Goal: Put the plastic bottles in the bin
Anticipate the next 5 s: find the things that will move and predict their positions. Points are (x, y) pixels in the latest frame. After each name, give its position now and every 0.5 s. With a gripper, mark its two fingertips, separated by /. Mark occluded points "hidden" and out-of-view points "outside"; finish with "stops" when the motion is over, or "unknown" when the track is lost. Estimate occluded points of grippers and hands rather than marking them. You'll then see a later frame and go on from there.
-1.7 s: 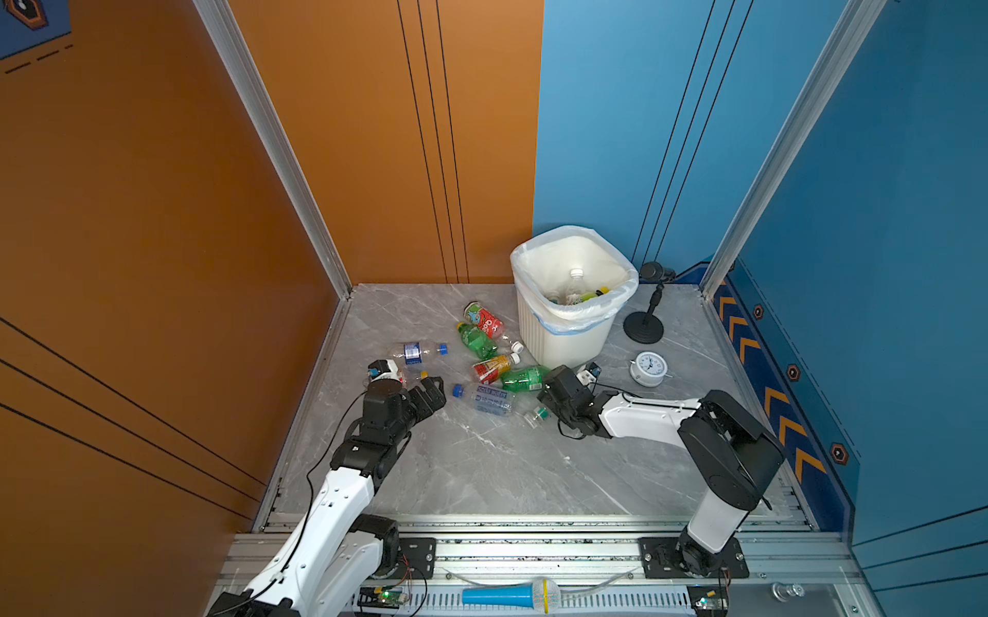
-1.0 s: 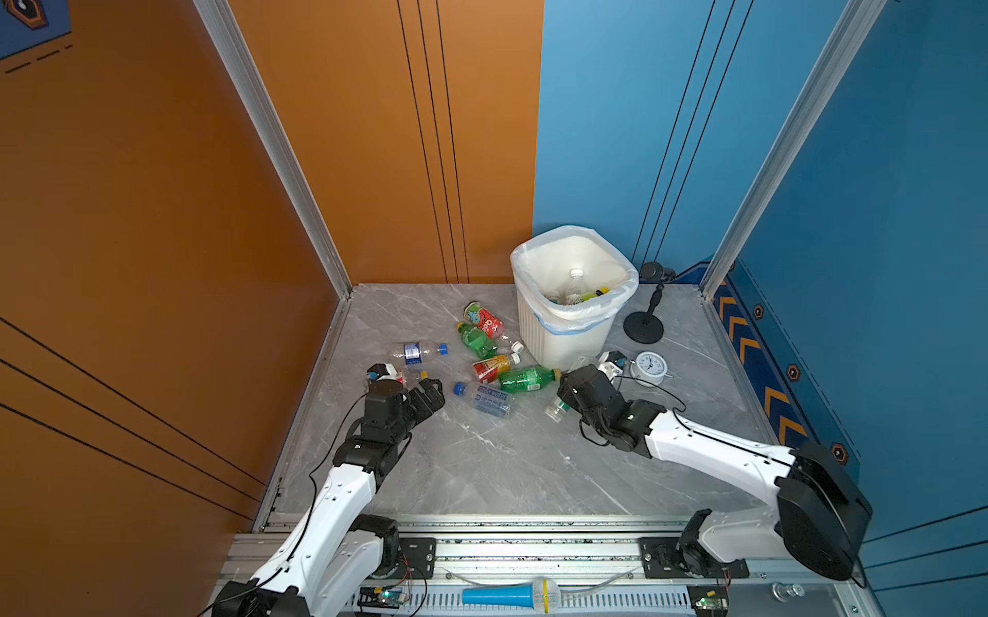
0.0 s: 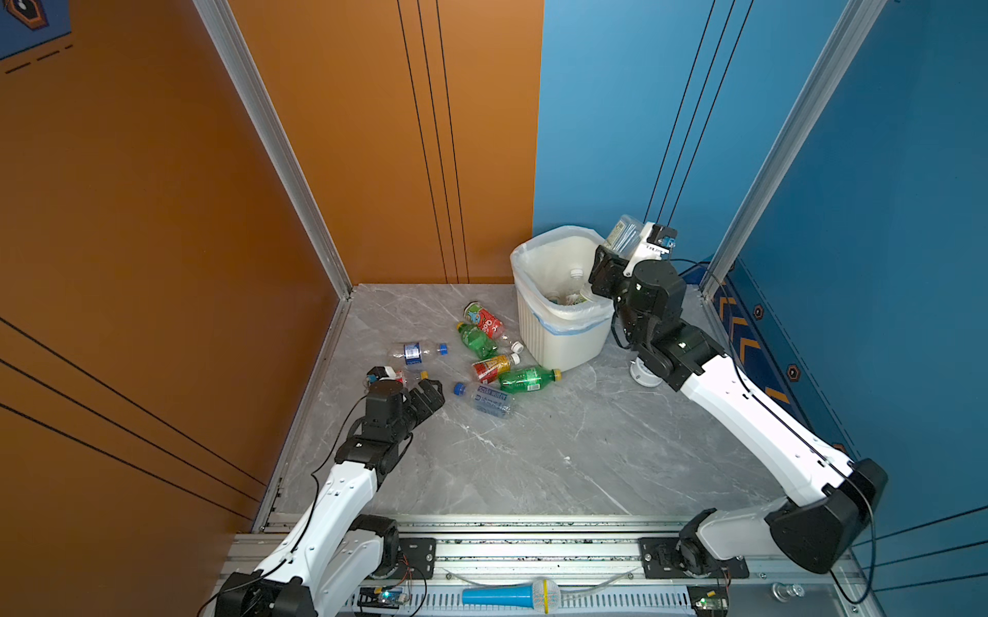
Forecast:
clear bottle with green cap: (613, 251) (585, 276) (567, 289) stops
clear bottle with red label and yellow cap: (398, 376) (398, 376) (398, 376) hidden (398, 376) (398, 376) (398, 376) (398, 377) (401, 380) (408, 365) (450, 294)
robot's left gripper: (412, 406)/(439, 384) (411, 406)/(438, 384) (412, 407)/(438, 385) (407, 404)/(435, 381) (383, 402)/(408, 372) (384, 396)/(402, 362) (385, 399)/(398, 367) (386, 397)/(398, 364) (392, 391)/(399, 368) (392, 378)/(400, 356) (439, 300)/(457, 287)
robot's right gripper: (600, 248)/(626, 257) (577, 242)/(603, 251) (609, 264)/(647, 281) (638, 342)/(675, 362) (643, 341)/(679, 362) (652, 343)/(687, 364) stops

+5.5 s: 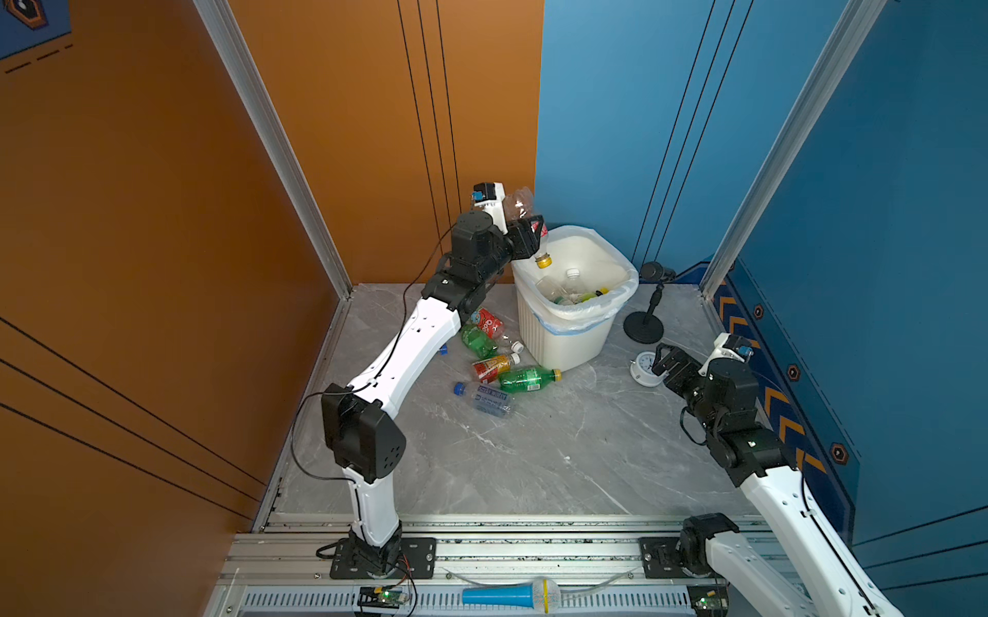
clear bottle with red label and yellow cap: (531, 225) (551, 263) stops
bluish water bottle with blue cap: (486, 398) (486, 398) (486, 398) (486, 398) (486, 398) (486, 397) (485, 397) (484, 394) (476, 364) (536, 290) (586, 231)
robot's left gripper: (521, 222)/(543, 219) (540, 237)/(571, 235) (512, 247)/(550, 246) (440, 366)/(476, 357) (399, 382)/(432, 364) (376, 396)/(407, 373) stops
robot's right gripper: (660, 346)/(692, 370) (660, 348)/(693, 371) (655, 348)/(687, 371) (618, 354)/(653, 369) (511, 377)/(547, 360) (476, 411)/(501, 388) (474, 410)/(497, 388) (478, 414)/(494, 397) (472, 391)/(487, 377) (522, 310)/(541, 298) (578, 245)/(600, 238)

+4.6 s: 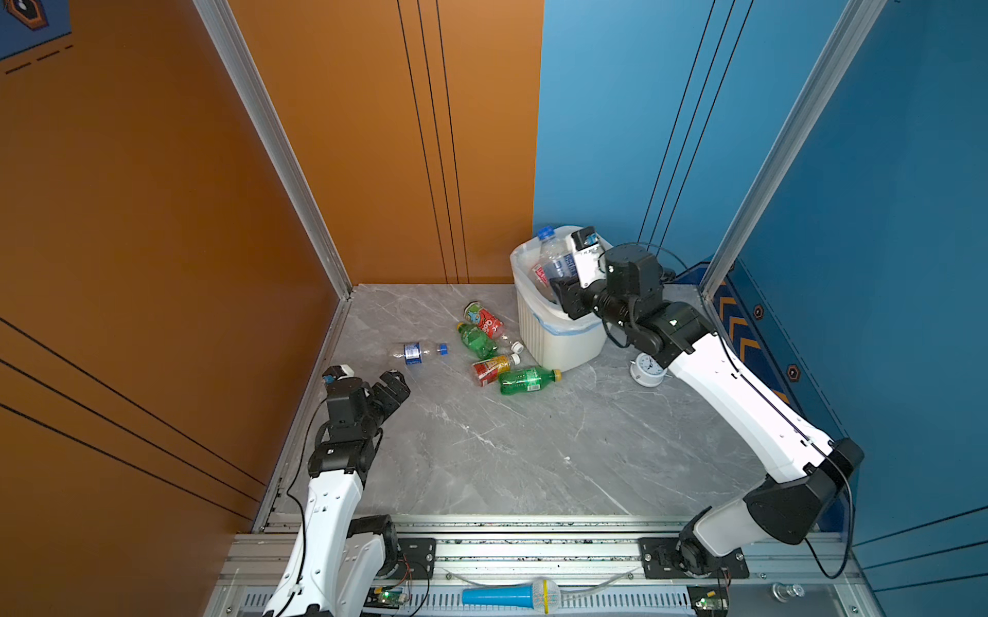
bluish water bottle with blue cap: (559, 265) (585, 236) (578, 261) (570, 285) stops
clear bottle with blue label: (418, 352) (418, 352) (418, 352) (418, 352) (418, 352) (418, 352) (418, 352) (421, 348) (423, 346) (426, 344) (432, 332)
robot's left gripper: (374, 401)/(400, 375) (374, 402)/(400, 375) (376, 404)/(401, 377) (380, 405)/(403, 376) (392, 384)/(410, 351) (408, 374)/(421, 341) (415, 364)/(423, 332) (422, 358)/(428, 328) (429, 351)/(433, 328) (431, 353)/(435, 332) (419, 359)/(430, 328)
robot's right gripper: (551, 282)/(572, 272) (577, 248)/(598, 241) (574, 246)/(615, 235) (608, 315)/(649, 313) (605, 334)/(645, 334) (611, 337)/(652, 337) stops

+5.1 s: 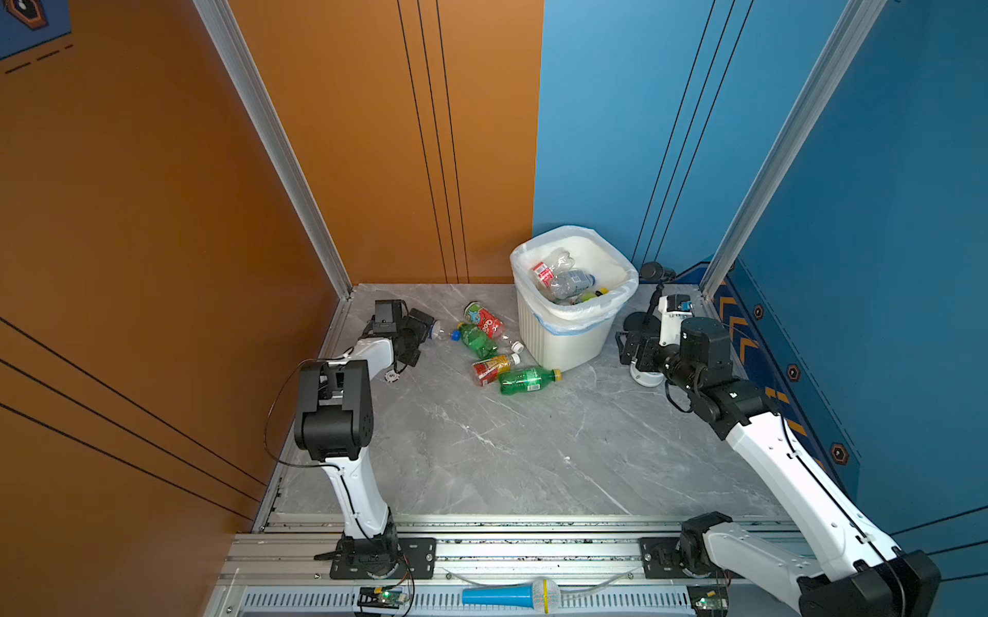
clear bottle with blue label: (434, 329) (438, 322) (440, 319) (440, 319) (448, 310) (485, 263) (520, 245) (551, 270) (580, 293) stops
robot's left gripper: (420, 349)/(432, 319) (429, 342)/(444, 314) (434, 334)/(449, 308) (437, 331)/(452, 312) (440, 334)/(453, 322) (460, 281)/(474, 270) (534, 243)/(550, 234) (542, 255)/(573, 238) (484, 278)/(521, 271) (415, 352)/(449, 340) (399, 361)/(431, 346)
robot's right gripper: (617, 334)/(658, 337) (622, 333)/(662, 336) (623, 333)/(663, 336) (625, 332)/(665, 336) (633, 327)/(672, 333) (634, 329)/(671, 336) (640, 327)/(678, 334) (642, 329)/(680, 337) (596, 351)/(632, 355) (543, 378)/(576, 396) (527, 369)/(552, 395)

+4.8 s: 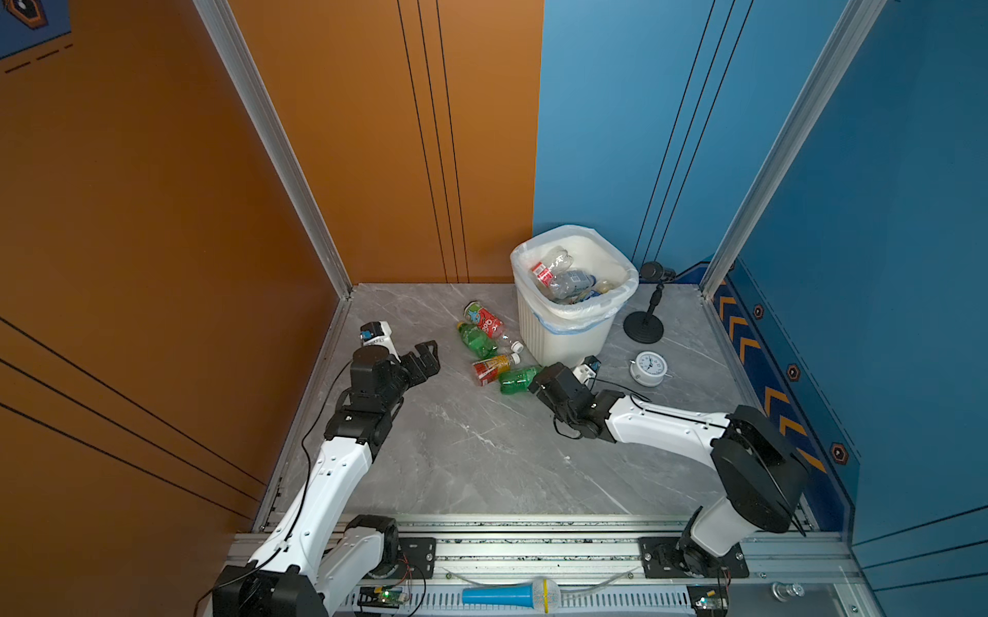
green Sprite bottle with yellow cap: (528, 379) (528, 379) (528, 379) (532, 386) (557, 373) (592, 314) (606, 259) (593, 262) (580, 285) stops
robot's left gripper: (402, 358)/(435, 344) (399, 363)/(431, 348) (399, 363)/(430, 348) (399, 364)/(430, 348) (400, 367)/(430, 351) (407, 373)/(436, 356) (409, 375)/(438, 358) (409, 376)/(438, 360) (416, 376)/(445, 361) (447, 365)/(481, 360) (463, 359)/(497, 367)
robot's right gripper: (536, 377)/(564, 402) (520, 365)/(543, 393) (523, 365)/(541, 391) (530, 373)/(542, 392) (550, 370)/(570, 383) (589, 303)/(616, 309) (597, 248)/(622, 254) (589, 240)/(612, 246) (592, 240)/(631, 251) (629, 333)/(667, 345) (631, 338)/(668, 352)

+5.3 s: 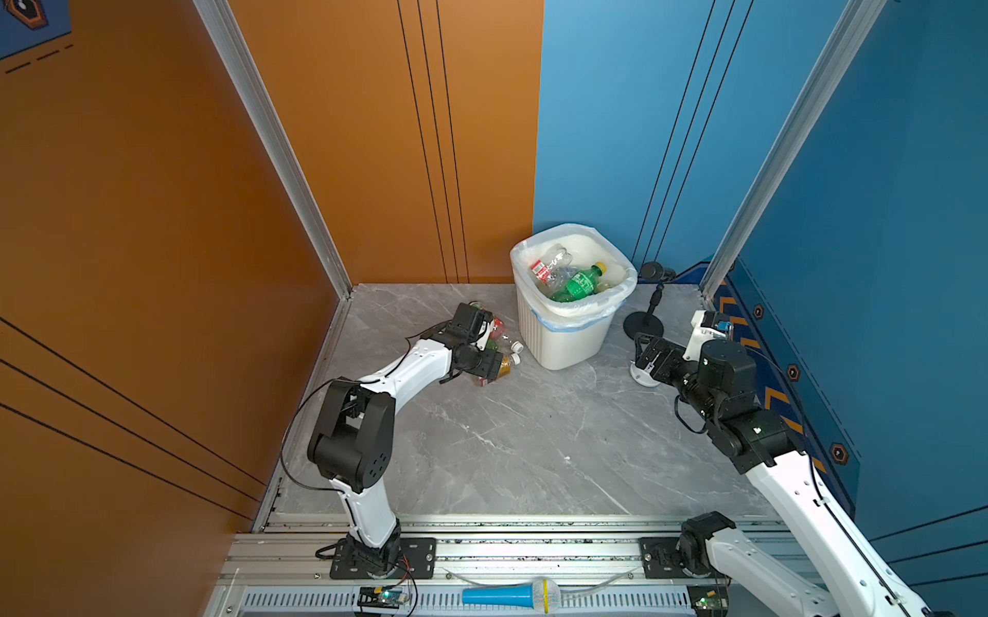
orange-labelled bottle with white cap: (496, 367) (497, 368) (500, 369) (505, 367) (499, 335) (514, 263) (536, 261) (556, 270) stops
robot's left gripper: (469, 358)/(499, 368) (476, 361)/(505, 371) (483, 371)/(505, 380) (492, 372)/(511, 379) (485, 345)/(504, 349) (498, 275)/(517, 280) (541, 247)/(571, 253) (518, 259)/(555, 268) (428, 365)/(465, 357) (439, 356)/(470, 341) (454, 348)/(480, 333)
robot's right gripper: (637, 336)/(675, 351) (642, 336)/(679, 351) (644, 336)/(680, 352) (650, 336)/(685, 354) (654, 337)/(688, 356) (656, 337)/(689, 357) (663, 336)/(696, 357) (659, 337)/(692, 357) (643, 338)/(676, 357) (623, 338)/(658, 351) (625, 342)/(662, 354)

